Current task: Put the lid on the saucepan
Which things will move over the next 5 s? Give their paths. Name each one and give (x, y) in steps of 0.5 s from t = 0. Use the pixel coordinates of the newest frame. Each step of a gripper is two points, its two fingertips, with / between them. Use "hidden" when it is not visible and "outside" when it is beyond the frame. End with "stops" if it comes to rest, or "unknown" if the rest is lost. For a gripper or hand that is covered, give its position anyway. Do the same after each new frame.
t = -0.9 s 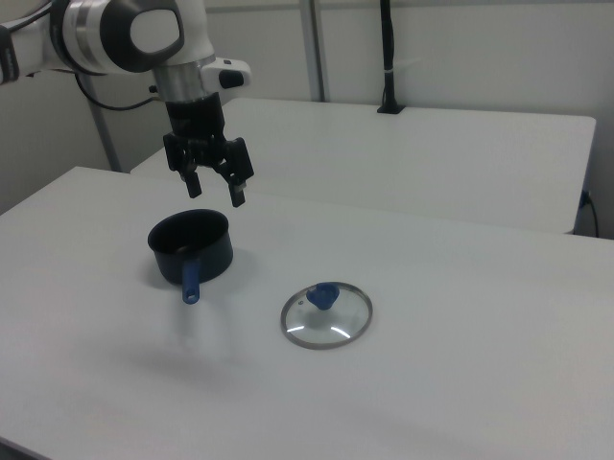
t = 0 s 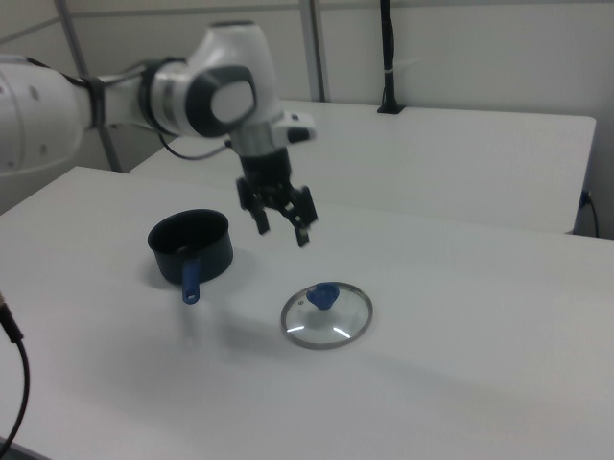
glass lid with blue knob: (326, 314) (326, 314) (326, 314) (322, 302) (294, 279) (231, 242) (193, 223) (187, 227) (181, 231) (187, 229) (194, 227)
gripper: (301, 243)/(264, 232) (335, 295)/(305, 278) (337, 308)/(312, 293) (332, 304)/(314, 294) (320, 262)/(300, 254) (236, 216)/(217, 212) (194, 215)/(174, 212) (196, 222)/(177, 221) (188, 221)/(170, 220) (194, 220)/(177, 218) (200, 217)/(183, 217)

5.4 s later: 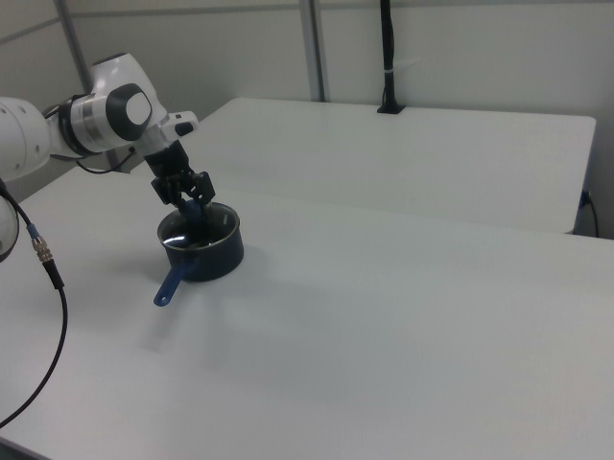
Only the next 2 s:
gripper: (207, 217)/(190, 217) (214, 217)/(195, 218) (215, 197)/(185, 198) (226, 174)/(196, 166) (235, 188)/(203, 176)

